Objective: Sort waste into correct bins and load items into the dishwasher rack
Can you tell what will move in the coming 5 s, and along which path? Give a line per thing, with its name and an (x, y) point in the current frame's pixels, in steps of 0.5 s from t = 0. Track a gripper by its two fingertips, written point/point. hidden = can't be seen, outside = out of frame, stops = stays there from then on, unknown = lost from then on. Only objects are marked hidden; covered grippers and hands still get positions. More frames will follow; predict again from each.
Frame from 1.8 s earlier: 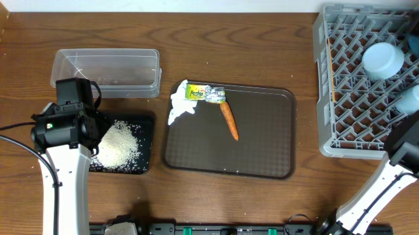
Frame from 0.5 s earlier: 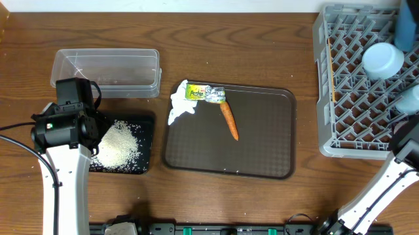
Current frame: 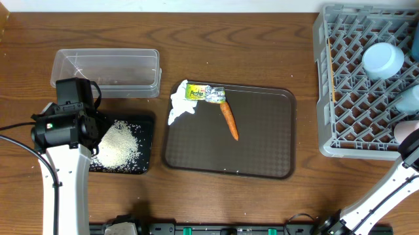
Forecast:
dark blue dish: (417, 42) (416, 40) (417, 46) (416, 55) hidden hidden (416, 70) (416, 70) (416, 70) (416, 70) hidden
robot's right gripper: outside outside outside outside outside outside outside (310, 37)/(340, 51) (253, 57)/(285, 57) (309, 48)/(344, 55) (330, 49)/(365, 57)

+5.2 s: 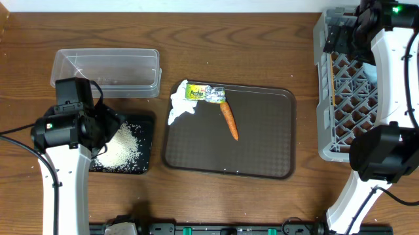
robot's left gripper: (93, 149)/(115, 119) (161, 128)/(187, 108) (202, 130)/(230, 119) (211, 119)/(240, 108) (211, 113)/(239, 102) (214, 111)/(240, 102) (215, 115)/(237, 109) (219, 114)/(232, 111) (225, 117)/(234, 115) (220, 121)/(228, 119) (202, 125)/(211, 123)

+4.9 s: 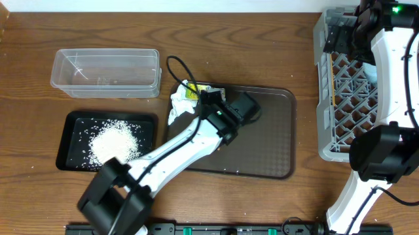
orange carrot: hidden (167, 124) (119, 129) (109, 144) stops
yellow and silver wrapper: (206, 93) (206, 93) (206, 93) (206, 93) (206, 93) (206, 93) (206, 93) (212, 104) (215, 111) (229, 128) (238, 135)
robot's left gripper: (208, 125)/(217, 123) (160, 121)/(168, 116) (108, 130)/(114, 122) (98, 144)/(103, 134) (113, 133)/(124, 118) (183, 106)/(204, 96) (204, 97)/(224, 86) (209, 107)/(227, 94) (208, 114)/(226, 101) (225, 132)/(239, 127) (234, 140)/(234, 140)

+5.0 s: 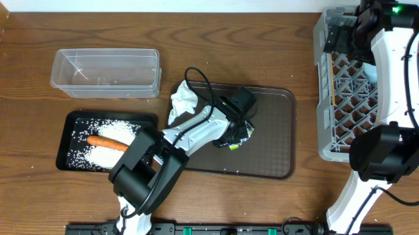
yellow and silver wrapper: (238, 135) (232, 134) (238, 129) (238, 129) (235, 123) (200, 82) (126, 63) (126, 76) stops
robot's left gripper: (234, 140)/(234, 140) (225, 133)/(226, 133) (203, 136)/(228, 131) (206, 122)/(231, 122) (217, 122)/(218, 122) (178, 86)/(179, 86) (115, 81)/(116, 78) (114, 85)/(128, 62) (156, 100)/(178, 86) (178, 109)/(199, 101) (180, 109)/(198, 103)

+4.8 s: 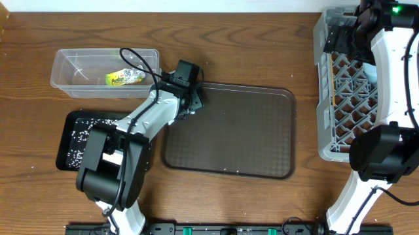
crumpled white napkin: (182, 102) (182, 100) (176, 96) (156, 88) (135, 80) (127, 80) stops
robot's left gripper: (179, 108)/(196, 101) (186, 107)/(190, 106) (178, 83)/(178, 82) (116, 58)/(120, 53) (108, 67)/(125, 44) (114, 120)/(135, 96) (115, 166)/(140, 141) (115, 171)/(141, 147) (130, 145)/(161, 140) (133, 131)/(165, 138) (122, 131)/(156, 135)

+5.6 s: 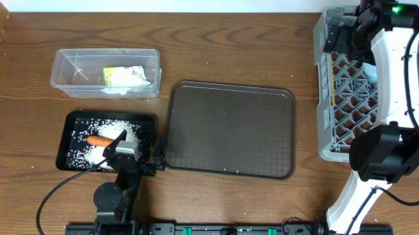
robot's right gripper: (330, 49)/(365, 57) (330, 48)/(365, 57) (330, 49)/(365, 57) (330, 49)/(365, 57) (333, 39)/(371, 49) (332, 27)/(377, 35) (322, 27)/(366, 34) (325, 61)/(366, 72) (320, 102)/(351, 113) (321, 123)/(350, 128) (324, 124)/(353, 130)

